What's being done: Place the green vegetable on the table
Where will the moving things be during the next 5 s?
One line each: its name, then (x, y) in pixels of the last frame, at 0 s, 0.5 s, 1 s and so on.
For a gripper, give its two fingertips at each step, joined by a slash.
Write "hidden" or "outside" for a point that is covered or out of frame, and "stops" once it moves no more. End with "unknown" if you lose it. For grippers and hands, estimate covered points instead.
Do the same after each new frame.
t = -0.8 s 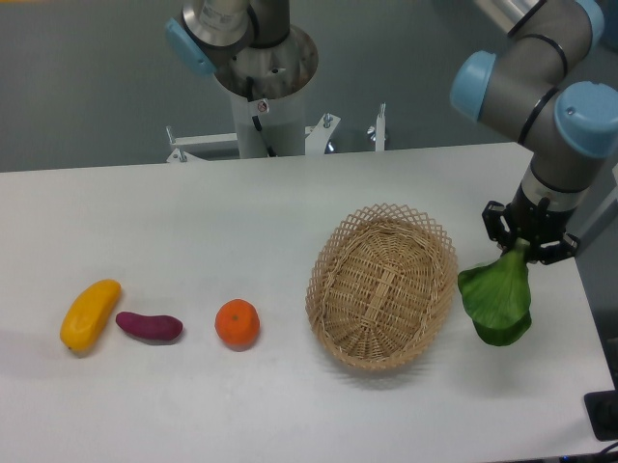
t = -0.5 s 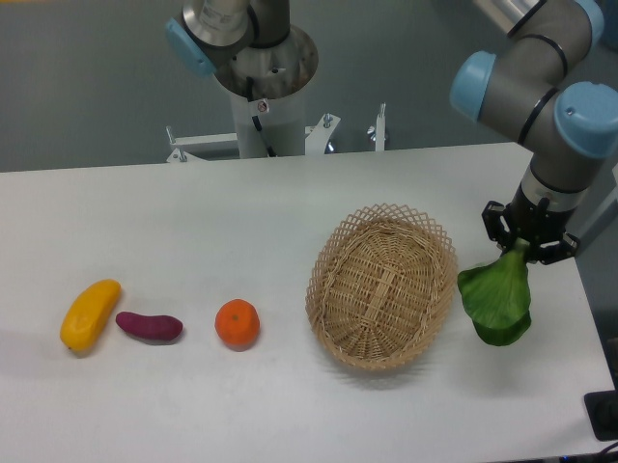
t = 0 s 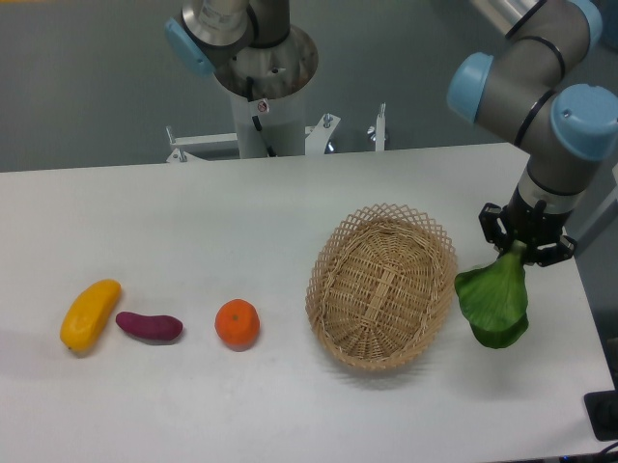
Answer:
green leafy bok choy: (494, 299) (478, 311) (384, 345) (290, 379) (219, 401) (179, 410) (147, 417) stops
gripper: (513, 263)/(510, 262) (496, 273)/(492, 272) (424, 302)/(420, 300) (321, 345)/(318, 343) (235, 365)/(232, 362) (180, 388)/(164, 372) (173, 390)/(138, 352) (227, 387)/(183, 352) (349, 362)/(296, 335) (447, 327)/(391, 302) (509, 294)/(454, 266)

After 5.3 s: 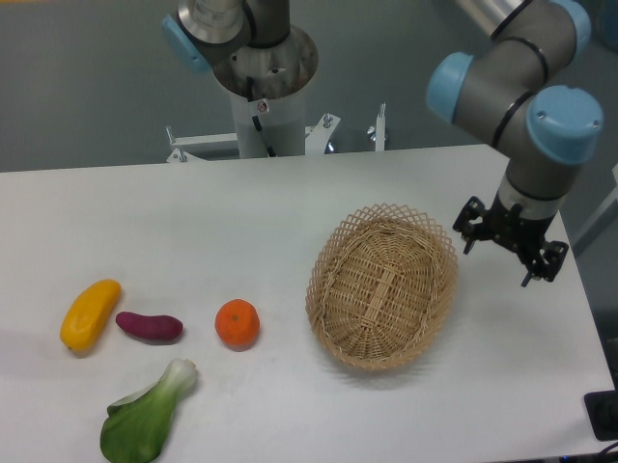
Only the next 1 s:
gripper: (525, 279)/(472, 249) (536, 271)/(485, 240) (534, 271)/(484, 240)

